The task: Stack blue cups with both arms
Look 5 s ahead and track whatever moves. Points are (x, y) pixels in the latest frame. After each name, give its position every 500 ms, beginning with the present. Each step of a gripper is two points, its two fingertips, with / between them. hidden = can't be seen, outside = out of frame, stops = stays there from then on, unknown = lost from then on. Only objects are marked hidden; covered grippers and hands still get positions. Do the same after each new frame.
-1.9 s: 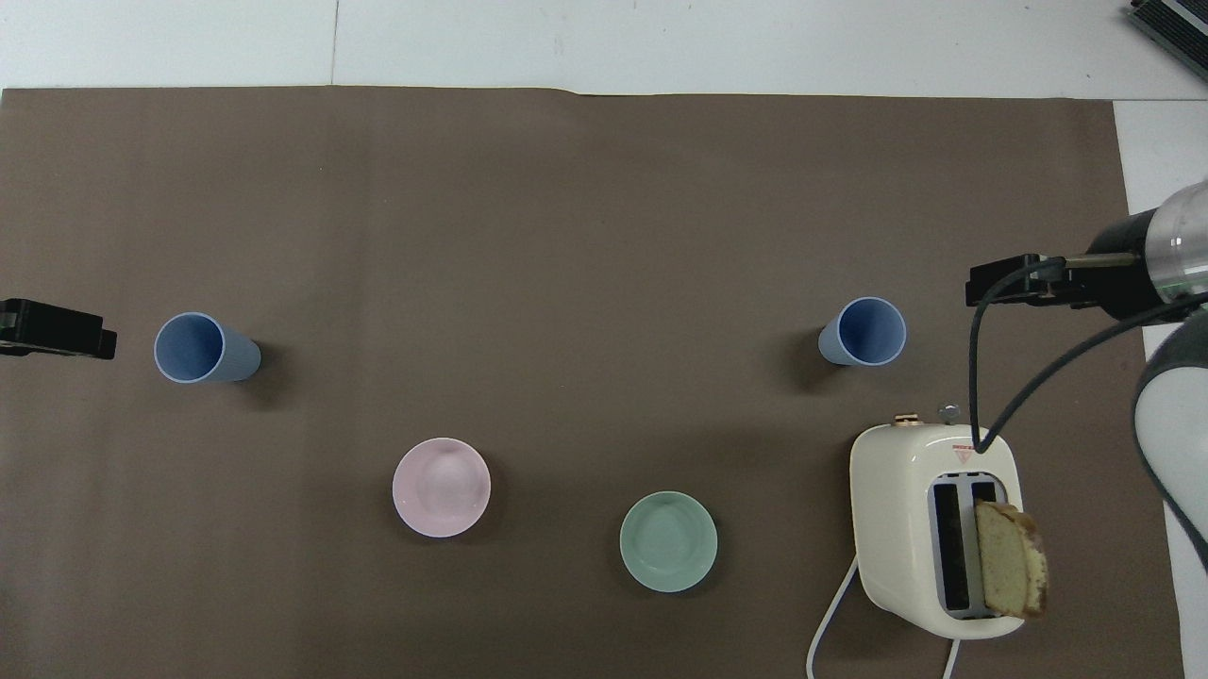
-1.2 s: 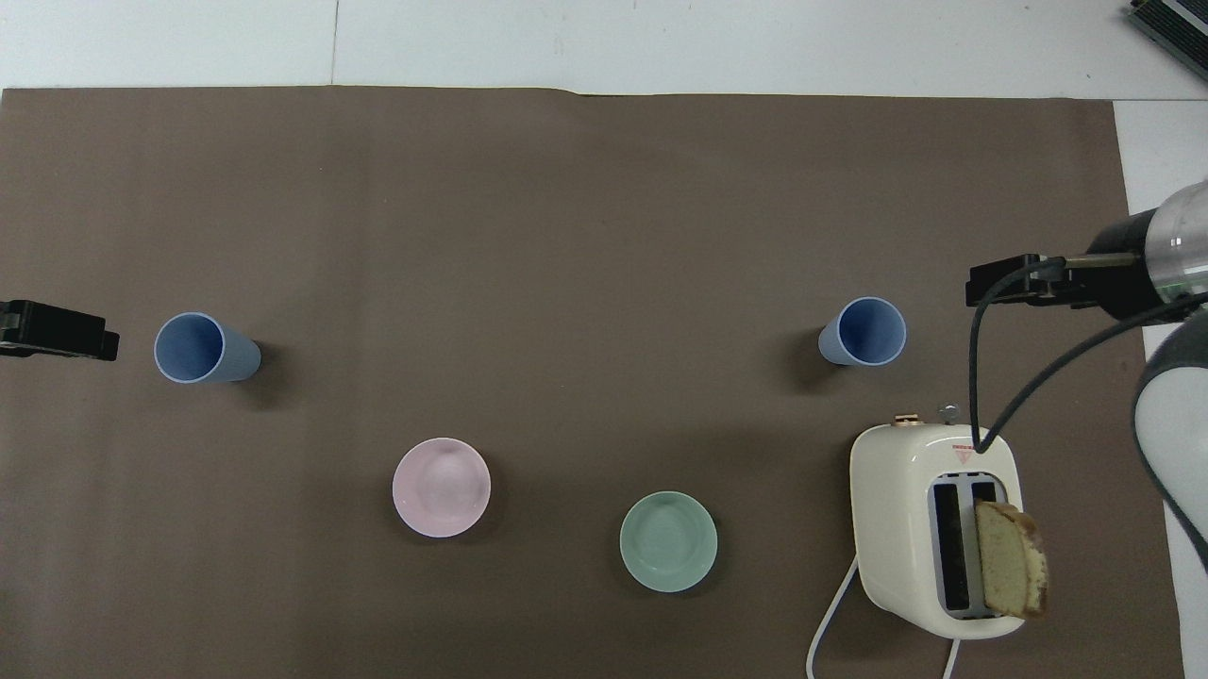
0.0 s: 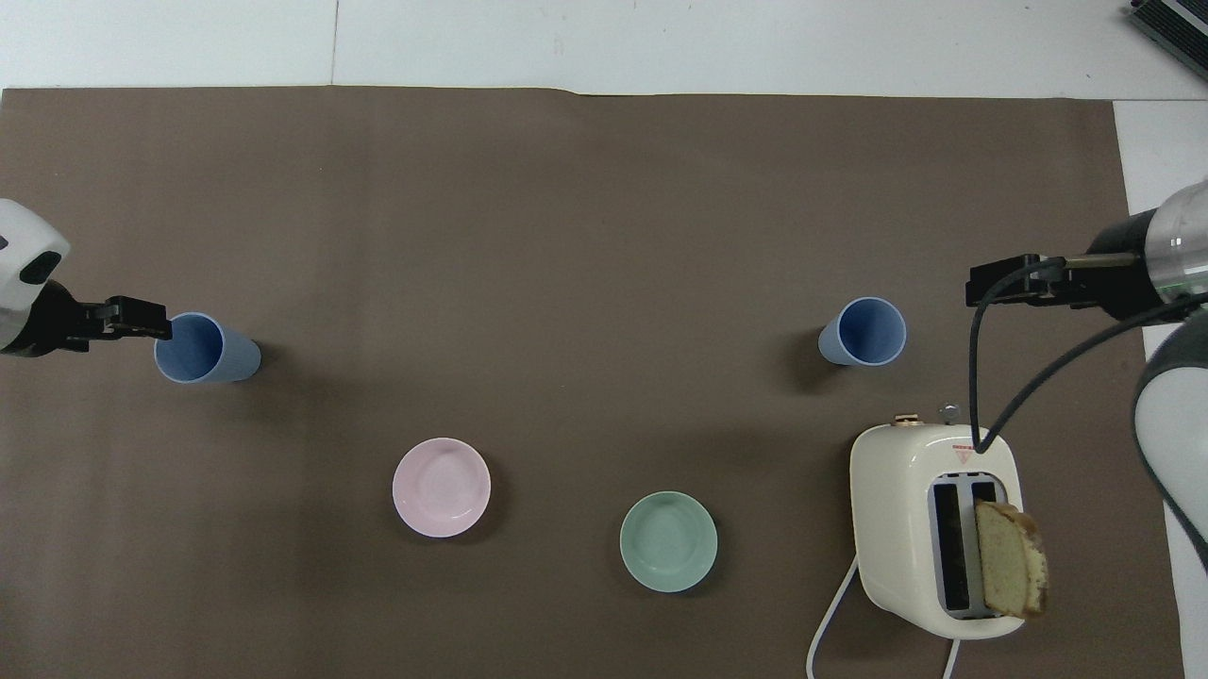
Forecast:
blue cup: (206, 349) (206, 349) (206, 347) (207, 301) (312, 276) (519, 294) (569, 310) (572, 317) stops
robot's left gripper: (164, 330)/(86, 342) (194, 344)/(122, 356) (179, 347)/(153, 351) (141, 298)/(138, 299) (290, 271)/(286, 273) (502, 304)/(499, 305) (538, 319)/(535, 320) (555, 319)/(520, 333) (528, 280)/(461, 313) (358, 275)/(279, 300) (242, 304)/(160, 307)
robot's right gripper: (1073, 297)/(975, 295) (1073, 297)/(975, 295) (1073, 297)/(975, 295) (1073, 297)/(975, 295) (1073, 297)/(975, 295) (1073, 297)/(975, 295) (1073, 297)/(975, 295) (1073, 297)/(975, 295) (1074, 297)/(975, 295) (1079, 297)/(980, 294) (1056, 338)/(966, 333)

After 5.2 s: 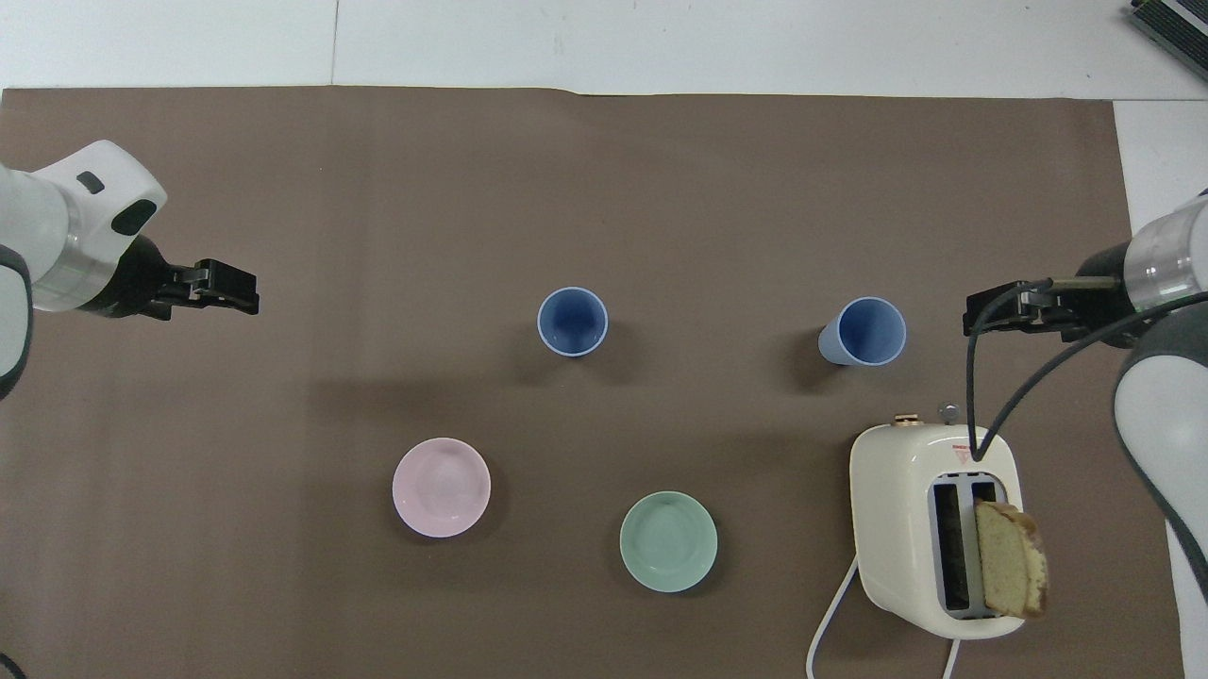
blue cup: (863, 332) (863, 332) (863, 332) (862, 329) (861, 324) (847, 314) (716, 310) (598, 334) (571, 336) (573, 311) (572, 309)
robot's left gripper: (232, 309)/(147, 307) (170, 322)/(69, 314) (131, 332)/(22, 319) (119, 334)/(6, 326) (111, 340)/outside stops
robot's right gripper: (1027, 351)/(944, 345) (967, 339)/(896, 333) (934, 325)/(867, 320) (905, 326)/(882, 324) (891, 327)/(888, 326) (872, 300)/(868, 300) (741, 318)/(736, 317) (639, 335)/(634, 335) (614, 329)/(610, 329) (616, 315)/(612, 314) (617, 314)/(613, 314)

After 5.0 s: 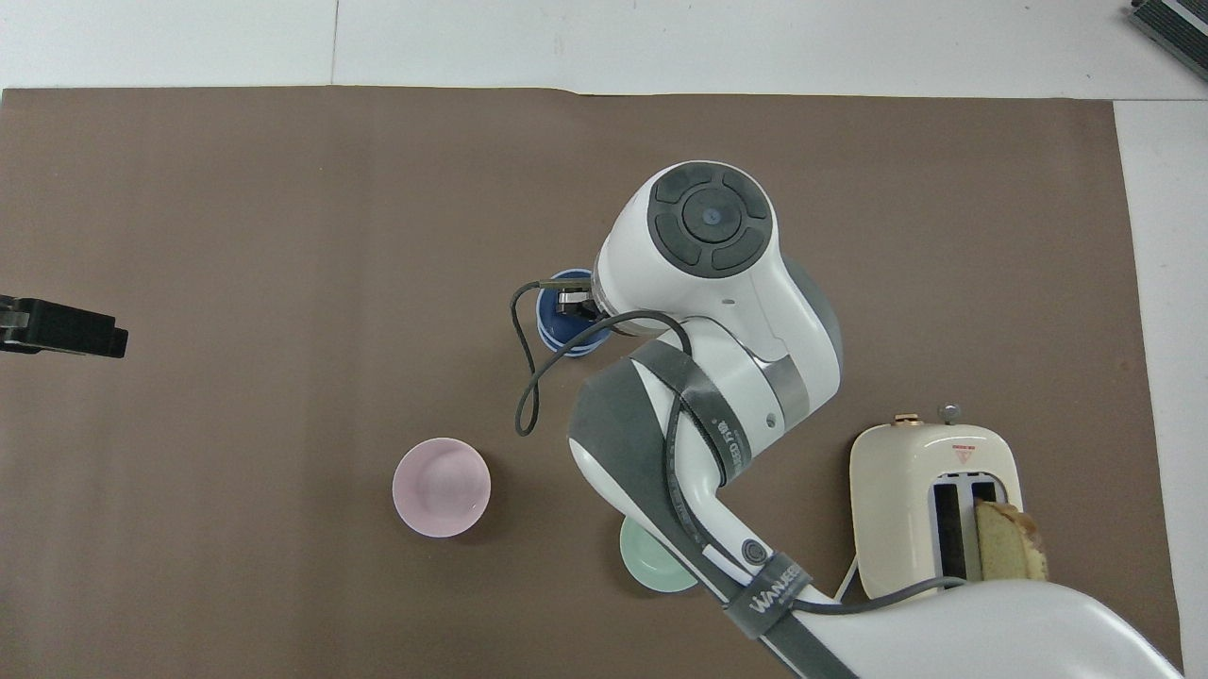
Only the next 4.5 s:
robot's right gripper: (617, 314)/(613, 314) (612, 307)/(608, 307) (612, 309)/(608, 309) (629, 310)/(592, 308) (655, 305)/(581, 300) (758, 275)/(677, 268) (911, 266)/(816, 273) (1042, 301)/(936, 309) (1104, 317)/(994, 326) (1107, 325)/(995, 330)

